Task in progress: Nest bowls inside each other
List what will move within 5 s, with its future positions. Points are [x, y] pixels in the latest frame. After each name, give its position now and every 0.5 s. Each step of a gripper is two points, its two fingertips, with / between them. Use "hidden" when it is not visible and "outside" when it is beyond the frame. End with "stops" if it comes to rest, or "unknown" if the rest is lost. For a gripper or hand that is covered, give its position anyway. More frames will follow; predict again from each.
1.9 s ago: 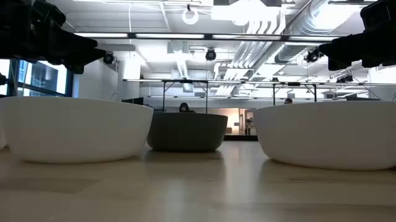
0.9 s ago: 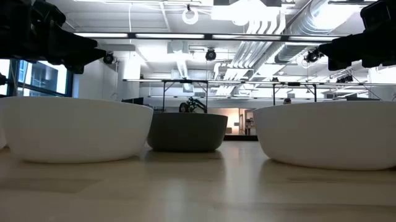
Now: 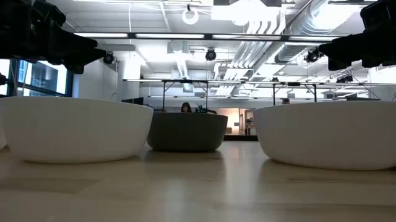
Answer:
robot's left gripper: [106, 53]/[97, 45] [106, 52]/[97, 44] [105, 53]/[97, 43] [105, 53]/[97, 43] [105, 54]/[97, 42] [107, 54]/[100, 45] [105, 53]/[97, 41] [106, 41]/[97, 28] [106, 42]/[97, 29] [106, 49]/[98, 37] [106, 49]/[98, 38]
robot's right gripper: [332, 45]/[320, 49] [332, 45]/[320, 49] [331, 37]/[320, 46] [331, 37]/[320, 46] [331, 42]/[321, 52] [331, 43]/[320, 52] [328, 35]/[319, 47] [313, 27]/[313, 36] outside/[314, 3] [334, 38]/[341, 39] [322, 71]/[329, 71]

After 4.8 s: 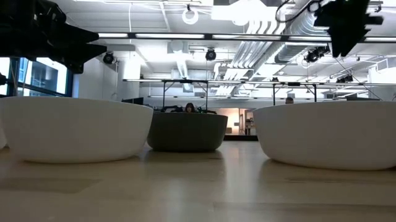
white bowl: hidden hidden hidden hidden hidden hidden hidden hidden [264, 97] [241, 79] [218, 63]
robot's right gripper: [334, 59]/[341, 58] [323, 92]/[330, 90] [311, 114]/[316, 113] [305, 116]/[310, 116] [314, 123]/[318, 123] [316, 130]/[320, 129] [314, 129]/[314, 129] [307, 116]/[307, 116] [278, 95]/[278, 95] [263, 85]/[263, 85] [242, 77]/[242, 77]

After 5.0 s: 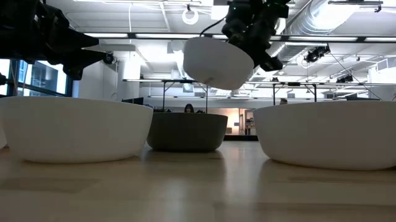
white bowl: [218, 63] [194, 64] [190, 84] [186, 104] [186, 115] [188, 120] [188, 123] stops
robot's left gripper: [106, 55]/[98, 43] [106, 55]/[98, 43] [105, 55]/[97, 42] [105, 55]/[97, 43] [105, 55]/[97, 43] [105, 55]/[97, 43] [105, 55]/[97, 43] [105, 55]/[97, 43] [108, 81]/[104, 73] [112, 71]/[113, 67] [104, 52]/[98, 50]
robot's right gripper: [242, 77]/[242, 77] [219, 79]/[219, 79] [207, 99]/[207, 99] [210, 106]/[210, 106] [204, 111]/[204, 111] [212, 120]/[212, 120] [210, 118]/[213, 119] [208, 100]/[213, 103] [213, 41]/[215, 47] outside outside

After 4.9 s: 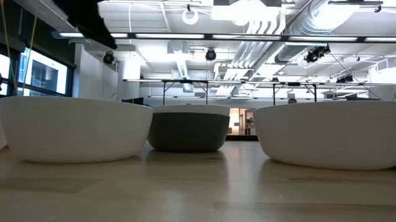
robot's left gripper: [116, 49]/[113, 44] [88, 60]/[81, 63] [78, 79]/[70, 80] [78, 82]/[69, 83] [81, 98]/[73, 96] [68, 121]/[58, 119] [70, 119]/[64, 118] [74, 119]/[72, 119] [76, 120]/[76, 120] [97, 105]/[97, 105] [122, 89]/[122, 89]

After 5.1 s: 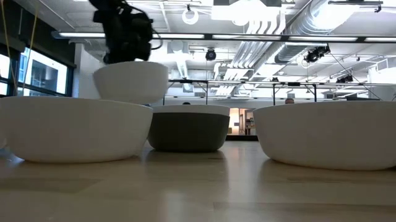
white bowl: [131, 83] [163, 86] [185, 92] [191, 100] [192, 106] [193, 109] [193, 111] stops
robot's left gripper: [130, 87]/[130, 87] [177, 80]/[177, 80] [181, 102]/[181, 102] [189, 102]/[189, 102] [189, 106]/[189, 106] [188, 116]/[188, 116] [194, 101]/[194, 97] [171, 60]/[169, 51] outside outside outside
robot's right gripper: outside outside outside outside outside outside outside [340, 47]/[339, 54] [354, 79]/[356, 83] [360, 97]/[357, 98] [349, 103]/[349, 104]

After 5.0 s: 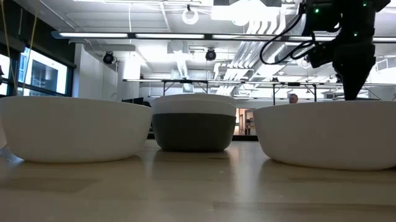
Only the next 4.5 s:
black bowl: hidden hidden hidden hidden hidden [293, 96] [252, 90] [211, 84] [199, 94] [200, 105]
robot's right gripper: [349, 103]/[349, 104] [345, 120]/[345, 120] [345, 123]/[345, 123] [345, 123]/[345, 123] [322, 97]/[322, 97] [305, 76]/[305, 76] [276, 64]/[276, 64] [233, 72]/[233, 72] [223, 84]/[223, 84] [225, 99]/[225, 99]

